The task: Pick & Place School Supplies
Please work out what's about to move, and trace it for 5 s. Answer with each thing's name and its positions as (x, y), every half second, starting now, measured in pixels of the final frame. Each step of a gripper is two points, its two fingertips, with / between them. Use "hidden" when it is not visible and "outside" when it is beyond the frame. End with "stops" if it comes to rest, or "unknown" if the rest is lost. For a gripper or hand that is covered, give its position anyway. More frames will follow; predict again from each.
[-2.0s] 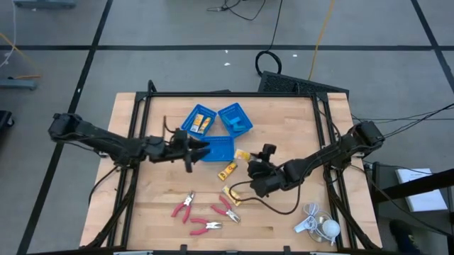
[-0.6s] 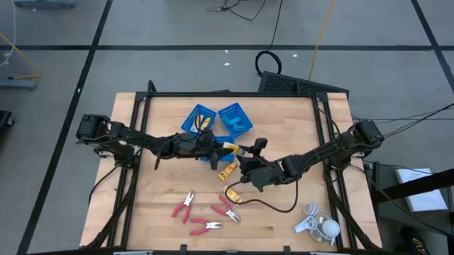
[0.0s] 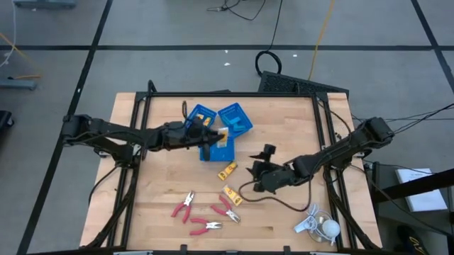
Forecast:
yellow and white glue tube: (222, 137) hidden hidden hidden (197, 123) stops
yellow glue tube: (228, 171) (228, 171) (228, 171) (228, 171) (228, 171) (228, 171) (228, 171) (228, 171) (230, 172) (245, 177) (248, 177)
robot's left gripper: (224, 134)/(224, 135) (200, 116)/(201, 117) (197, 116)/(199, 116) (197, 119)/(200, 120) (202, 122)/(204, 123) (219, 126)/(220, 129) stops
robot's right gripper: (246, 167)/(249, 157) (263, 157)/(266, 148) (271, 155)/(273, 146) (271, 155)/(273, 146) (270, 158)/(272, 149) (247, 178)/(248, 168) (228, 184)/(227, 174) (227, 183)/(224, 170) (230, 183)/(227, 171) (248, 189)/(244, 177) (251, 178)/(247, 167)

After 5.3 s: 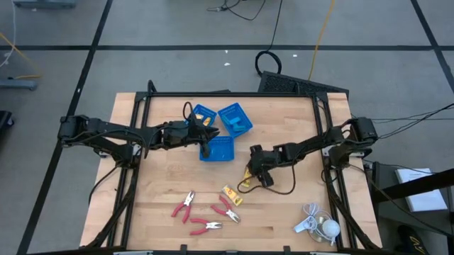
yellow glue tube: (248, 176) (245, 187) (245, 185) (240, 186) (240, 187) (242, 179) (244, 168) (244, 154) (243, 142) stops
robot's left gripper: (218, 129)/(220, 132) (218, 129)/(220, 132) (218, 129)/(220, 132) (218, 129)/(219, 132) (218, 129)/(219, 132) (218, 129)/(219, 132) (218, 129)/(220, 131) (228, 138)/(229, 140) (227, 138)/(231, 145) (233, 138)/(237, 146) (236, 140)/(238, 148)
robot's right gripper: (253, 177)/(249, 166) (261, 195)/(256, 183) (256, 183)/(253, 171) (245, 187)/(240, 175) (252, 191)/(248, 180) (247, 187)/(244, 180) (248, 163)/(247, 158) (247, 145)/(248, 140) (245, 143)/(246, 138) stops

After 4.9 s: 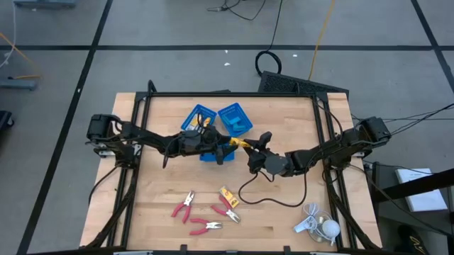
yellow glue tube: (240, 143) (240, 144) (222, 134) (205, 125) (196, 120) (198, 122) stops
robot's left gripper: (235, 139)/(238, 146) (236, 141)/(237, 144) (235, 134)/(236, 137) (214, 116)/(216, 118) (194, 117)/(196, 118) (193, 122)/(196, 124) (194, 126)/(197, 128) (191, 122)/(200, 125) (198, 117)/(207, 121) (190, 133)/(199, 137) (194, 128)/(203, 132)
robot's right gripper: (243, 145)/(245, 140) (242, 146)/(243, 141) (241, 147)/(244, 140) (249, 145)/(255, 134) (257, 137)/(263, 128) (254, 140)/(260, 130) stops

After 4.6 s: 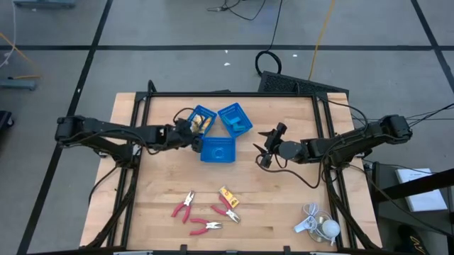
robot's left gripper: (192, 133)/(201, 137) (193, 126)/(202, 130) (202, 116)/(211, 121) (197, 133)/(204, 138) (198, 130)/(207, 134) (199, 114)/(208, 118) (212, 124)/(218, 132) (216, 148)/(219, 158) stops
robot's right gripper: (253, 143)/(258, 133) (253, 142)/(258, 133) (253, 143)/(258, 133) (253, 143)/(258, 133) (253, 143)/(258, 133) (253, 143)/(258, 133) (248, 162)/(249, 151) (235, 196)/(233, 184) (230, 203)/(228, 190) (238, 202)/(237, 189) (239, 199)/(239, 189)

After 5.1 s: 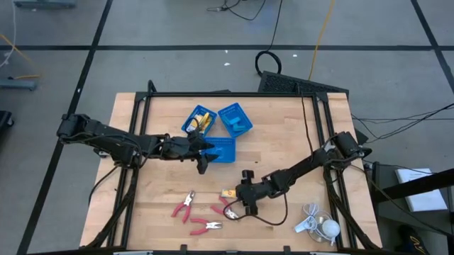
yellow and white glue tube: (231, 194) (232, 169) (231, 147) (228, 143) (227, 140) (211, 131) (198, 123) (198, 123) (199, 125) (199, 128) (199, 128)
robot's left gripper: (215, 146)/(219, 155) (216, 145)/(220, 154) (217, 139)/(222, 146) (222, 136)/(227, 143) (224, 134)/(225, 135) (208, 116)/(209, 117) (189, 119)/(190, 120) (192, 122)/(194, 123) (193, 119)/(198, 121) (191, 110)/(201, 112) (204, 131)/(212, 137)
robot's right gripper: (239, 197)/(238, 189) (239, 178)/(239, 171) (234, 150)/(236, 144) (232, 145)/(233, 139) (231, 149)/(233, 141) (241, 160)/(243, 150) stops

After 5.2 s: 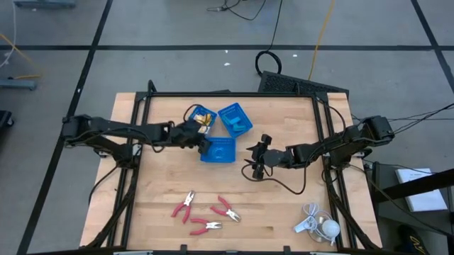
pink-handled pliers: (184, 207) (184, 207) (184, 207) (184, 207) (184, 207) (184, 207) (184, 206) (190, 194) (199, 179) (206, 168) (213, 159)
robot's left gripper: (204, 137)/(212, 142) (203, 129)/(213, 133) (207, 126)/(215, 130) (191, 170)/(198, 178) (171, 207)/(178, 212) (171, 206)/(177, 212) (173, 206)/(176, 209) (180, 200)/(181, 201) (195, 177)/(196, 178) (201, 153)/(202, 155) (212, 141)/(213, 143)

